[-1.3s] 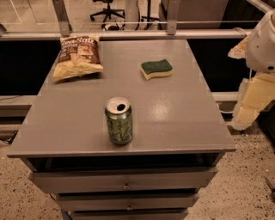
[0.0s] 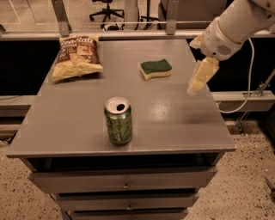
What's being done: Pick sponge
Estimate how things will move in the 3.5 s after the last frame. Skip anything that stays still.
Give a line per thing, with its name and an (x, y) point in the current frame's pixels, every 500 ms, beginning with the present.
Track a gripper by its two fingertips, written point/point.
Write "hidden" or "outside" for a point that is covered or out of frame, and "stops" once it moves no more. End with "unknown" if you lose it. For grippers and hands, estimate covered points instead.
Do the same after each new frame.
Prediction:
robot gripper: (191, 93)/(191, 44) (177, 87)/(180, 46) (163, 82)/(169, 49) (159, 80)/(168, 49) (156, 79)/(166, 52) (157, 76)/(163, 60) (158, 74)/(162, 63) (156, 70)/(159, 59)

